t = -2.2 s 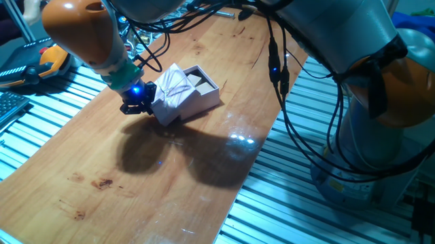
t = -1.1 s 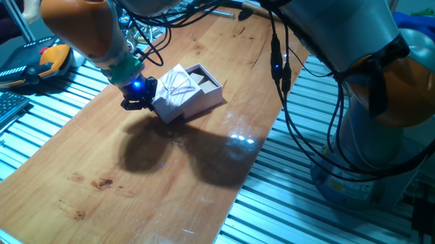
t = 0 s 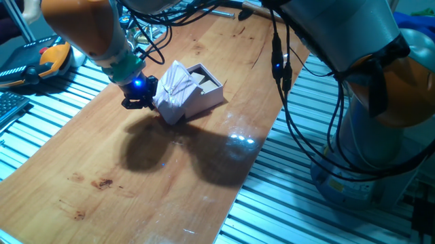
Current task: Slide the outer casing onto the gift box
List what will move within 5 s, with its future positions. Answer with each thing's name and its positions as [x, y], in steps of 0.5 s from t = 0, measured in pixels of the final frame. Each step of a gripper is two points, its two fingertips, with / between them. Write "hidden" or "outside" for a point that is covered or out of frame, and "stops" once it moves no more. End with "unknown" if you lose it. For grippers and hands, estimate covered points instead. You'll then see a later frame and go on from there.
lilac box lid with bow: [177, 92] [177, 92] [177, 92] [177, 92] [179, 91] [181, 90] [183, 88] [186, 87] stops
lilac gift box base: [196, 91] [196, 91] [196, 91] [196, 91] [198, 90] [199, 88] [201, 87] [204, 86] stops
gripper: [151, 107]/[151, 107] [151, 113]/[151, 113] [153, 114]/[153, 114] [155, 113]/[155, 113] [157, 110]/[157, 110] [159, 109]/[159, 109] [160, 106]/[160, 106] [161, 103]/[161, 103] [162, 101]/[162, 101] [160, 103]/[160, 103] [161, 108]/[161, 108]

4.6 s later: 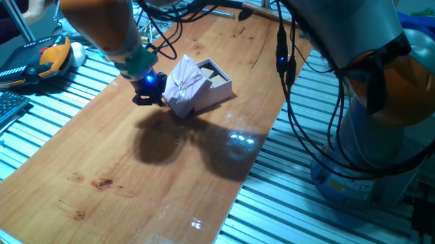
lilac box lid with bow: [186, 86] [186, 86] [186, 86] [188, 85] [189, 84] [190, 83] [192, 82] [193, 81] stops
gripper: [159, 105]/[159, 105] [162, 109]/[162, 109] [165, 108]/[165, 108] [167, 108]/[167, 108] [168, 105]/[168, 105] [168, 101]/[168, 101] [168, 98]/[168, 98] [168, 97]/[168, 97] [169, 95]/[169, 95] stops

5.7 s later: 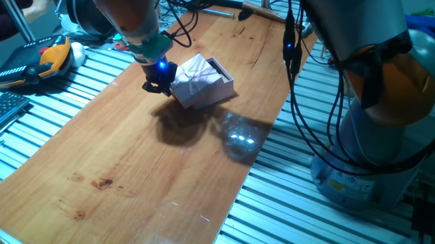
lilac box lid with bow: [196, 80] [196, 80] [196, 80] [196, 80] [196, 80] [196, 80] [196, 80] [197, 79] [199, 78] [202, 75] [204, 74]
gripper: [167, 94]/[167, 94] [165, 93]/[165, 93] [166, 93]/[166, 93] [167, 93]/[167, 93] [167, 93]/[167, 93] [167, 92]/[167, 92] [167, 93]/[167, 93] [169, 91]/[169, 91] [171, 89]/[171, 89] [174, 88]/[174, 88] [176, 86]/[176, 86]

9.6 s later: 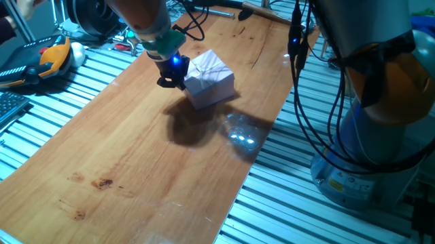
gripper: [181, 88]/[181, 88] [182, 87]/[182, 87] [183, 86]/[183, 86] [182, 86]/[182, 86] [180, 82]/[180, 82] [182, 81]/[182, 81] [183, 82]/[183, 82] [183, 82]/[183, 82] [183, 81]/[183, 81] [181, 73]/[181, 73] [176, 68]/[176, 68]

